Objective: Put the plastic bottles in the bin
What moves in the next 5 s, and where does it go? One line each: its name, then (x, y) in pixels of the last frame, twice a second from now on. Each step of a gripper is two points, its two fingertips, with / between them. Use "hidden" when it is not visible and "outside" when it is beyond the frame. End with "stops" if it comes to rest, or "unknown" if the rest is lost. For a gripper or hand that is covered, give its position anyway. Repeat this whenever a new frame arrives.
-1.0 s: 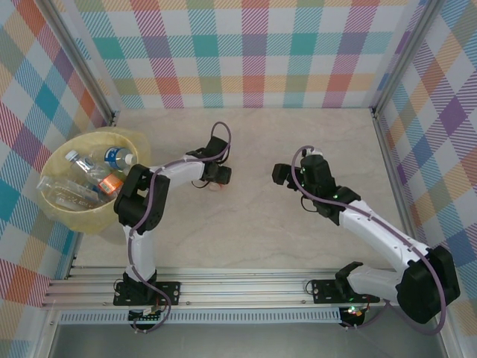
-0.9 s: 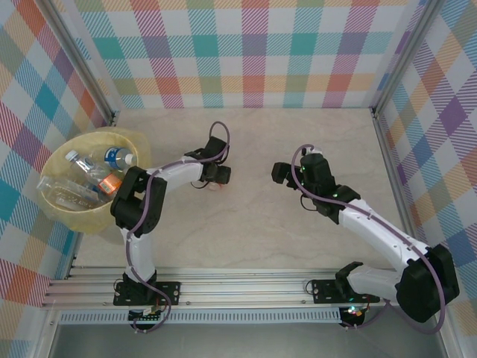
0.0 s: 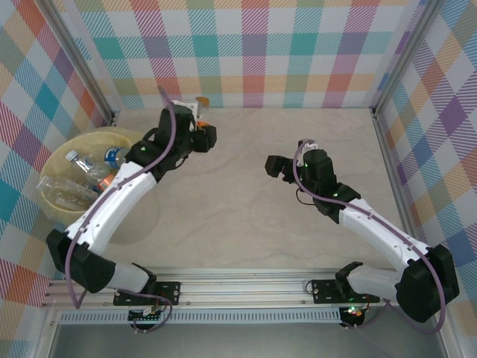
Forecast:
orange-capped bottle with orange label: (201, 124) (144, 110) (88, 125) (75, 143) (82, 146) (88, 148) (95, 151) (103, 153) stops
robot's left gripper: (194, 130)/(210, 131) (136, 119)/(156, 115) (74, 145)/(92, 134) (74, 158)/(84, 142) (75, 165)/(89, 138) (80, 157)/(97, 126) (80, 136)/(100, 110) (87, 141)/(109, 118) (95, 144)/(119, 123) (147, 133)/(173, 128) (195, 146)/(224, 150)
robot's right gripper: (270, 159)/(293, 163) (267, 156)/(289, 157) (265, 157)/(287, 158) (260, 151)/(282, 152) (263, 154)/(286, 155) (266, 157)/(289, 158) (266, 157)/(289, 158) (266, 157)/(289, 159) (266, 158)/(288, 160) (275, 152)/(299, 154) (299, 153)/(328, 156)

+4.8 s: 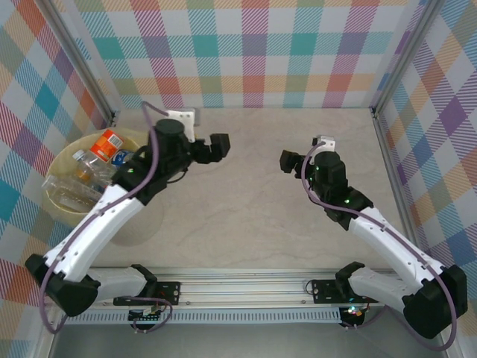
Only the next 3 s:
orange-capped bottle with orange label: (101, 152) (101, 152) (90, 153) (89, 154) (82, 154) stops
bin with yellow liner: (104, 186) (104, 186) (95, 187) (93, 187) (86, 186) stops
robot's left gripper: (195, 136)/(224, 136) (184, 165)/(212, 173) (162, 180)/(189, 184) (166, 181)/(191, 185) (154, 179)/(179, 178) stops
robot's right gripper: (288, 151)/(315, 155) (324, 165)/(352, 170) (327, 176)/(354, 180) (314, 174)/(339, 175) (311, 170)/(335, 169) stops

